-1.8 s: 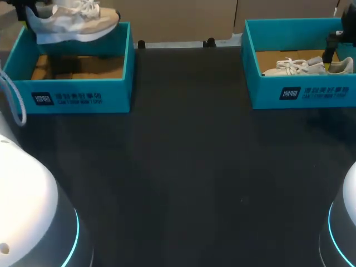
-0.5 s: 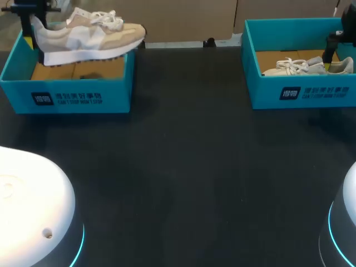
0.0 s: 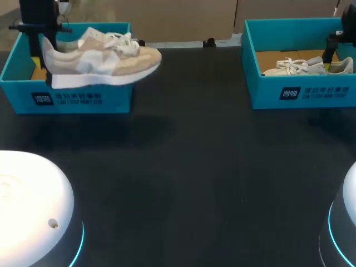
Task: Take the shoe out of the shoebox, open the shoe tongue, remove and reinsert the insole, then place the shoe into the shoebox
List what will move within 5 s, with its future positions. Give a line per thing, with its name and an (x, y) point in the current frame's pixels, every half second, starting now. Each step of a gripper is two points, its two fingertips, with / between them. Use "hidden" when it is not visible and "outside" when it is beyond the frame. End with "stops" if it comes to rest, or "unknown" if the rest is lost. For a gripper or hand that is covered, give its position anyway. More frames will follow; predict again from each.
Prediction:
beige and white sneaker: (101, 60) (112, 77) (128, 99) (144, 118) (162, 134) (181, 149) (191, 160) (195, 167) (200, 174) (202, 174) (203, 174)
robot's left gripper: (44, 70)/(51, 70) (54, 82)/(61, 82) (56, 90)/(63, 90) (87, 117)/(94, 118) (95, 125)/(101, 125) (121, 150)/(128, 150) (137, 160)/(144, 160) (143, 166)/(149, 167) (145, 170)/(151, 170) (148, 170)/(153, 171) (147, 168)/(166, 170)

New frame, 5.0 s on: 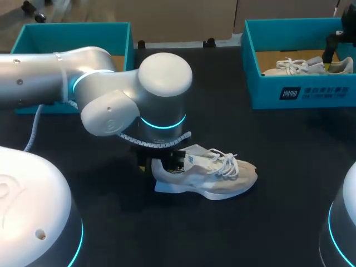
robot's left gripper: (147, 168)/(166, 170) (144, 152)/(175, 158) (122, 139)/(147, 154) (109, 131)/(123, 149) (115, 133)/(117, 149) (114, 134)/(111, 152) (116, 135)/(111, 154) (115, 143)/(110, 163) (108, 153)/(103, 175) (113, 153)/(110, 175) (125, 156)/(123, 180)

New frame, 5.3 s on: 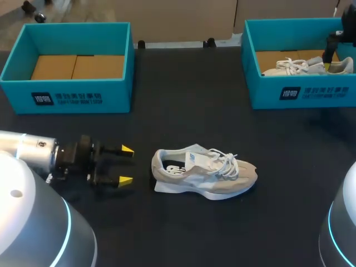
robot's left gripper: (133, 155)/(132, 179) (139, 160)/(138, 184) (146, 160)/(145, 184) (153, 159)/(152, 183) (160, 159)/(159, 183) (164, 159)/(162, 182) (167, 161)/(165, 184) (171, 162)/(169, 185) (174, 162)/(172, 184) stops

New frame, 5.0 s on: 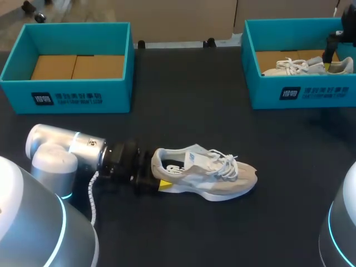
robot's right gripper: (328, 71)/outside (326, 72)/outside (294, 85)/(327, 89) (283, 90)/(317, 93) (241, 113)/(276, 116) (216, 130)/(251, 135) (221, 134)/(255, 139) (199, 153)/(233, 154) (191, 154)/(224, 154) (175, 159)/(207, 157) (172, 162)/(203, 157)

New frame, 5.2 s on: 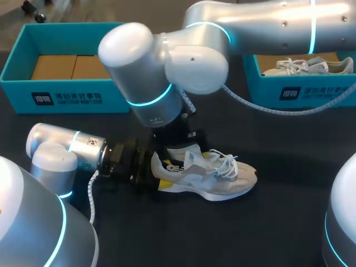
robot's right gripper: (173, 163)/(203, 157) (182, 167)/(210, 158) (187, 167)/(215, 159) (196, 164)/(225, 158) (197, 162)/(218, 159) (202, 160)/(214, 158) (214, 158)/(215, 158) (234, 157)/(235, 157) (243, 163)/(244, 163) (247, 171)/(248, 171) (235, 156)/(257, 160)

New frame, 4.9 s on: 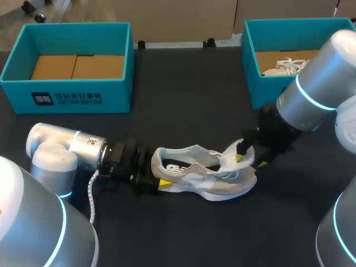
robot's right gripper: (238, 159)/(255, 164) (231, 144)/(260, 144) (220, 132)/(239, 125) (199, 136)/(199, 136) (194, 138)/(194, 138) (175, 154)/(175, 154) (167, 155)/(167, 155) (170, 160)/(170, 160) (177, 161)/(177, 161) (184, 166)/(184, 166) (196, 164)/(196, 164)

